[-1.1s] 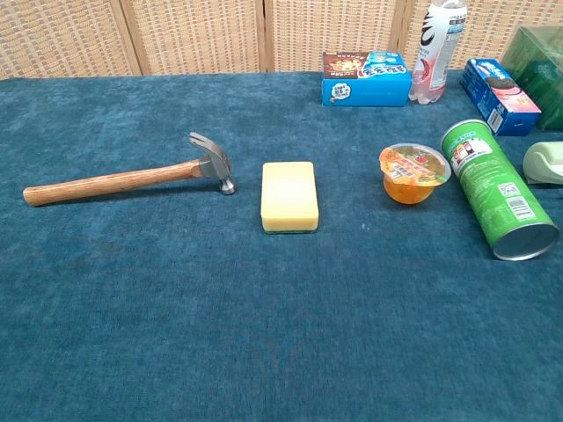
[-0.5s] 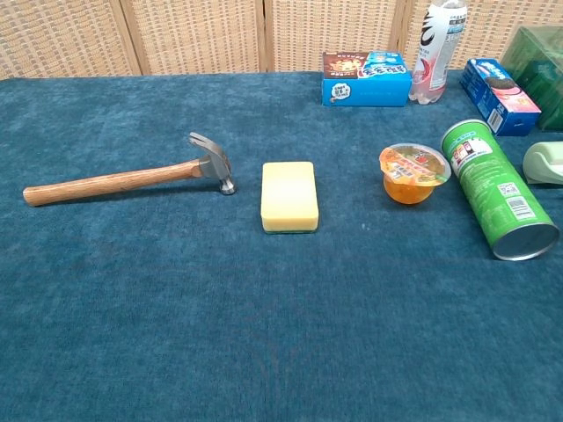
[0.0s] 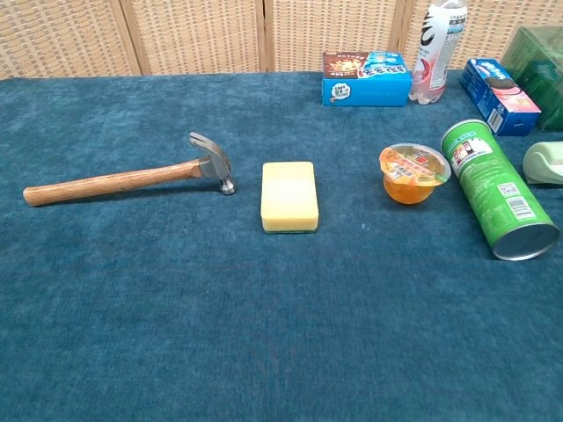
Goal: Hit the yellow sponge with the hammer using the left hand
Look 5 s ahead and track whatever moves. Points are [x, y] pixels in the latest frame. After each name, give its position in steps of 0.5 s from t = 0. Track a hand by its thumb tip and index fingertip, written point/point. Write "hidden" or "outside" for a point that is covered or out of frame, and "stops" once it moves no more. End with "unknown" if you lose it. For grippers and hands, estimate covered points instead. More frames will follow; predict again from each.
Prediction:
claw hammer with wooden handle: [135, 178] [135, 178] [135, 178] [135, 178] [135, 178] [135, 178] [135, 168] [131, 123] [142, 120] [187, 121] [192, 136]
five-fingered robot hand: outside [26, 175]/[44, 128] [105, 172]/[116, 134] [154, 178]/[161, 149] [170, 185]/[178, 165] [165, 189]/[179, 171] [172, 186]/[185, 178] [170, 138]/[182, 142] [183, 137]/[196, 141] [238, 141]/[251, 144] [242, 156]/[253, 160]

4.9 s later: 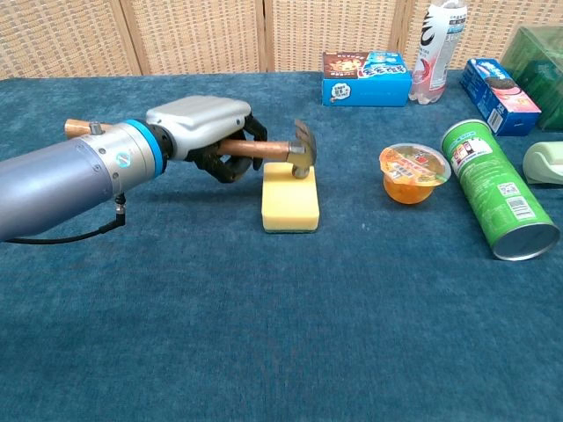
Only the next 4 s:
claw hammer with wooden handle: [195, 143] [181, 112] [175, 147] [179, 127] [139, 147] [121, 176] [131, 209] stops
five-fingered robot hand: [245, 164]/[257, 168] [228, 129]/[236, 135] [225, 165]/[232, 171] [219, 151]/[229, 151] [178, 164]/[188, 165] [161, 185]/[174, 166] [171, 208]/[194, 125] [89, 196]/[106, 96] outside

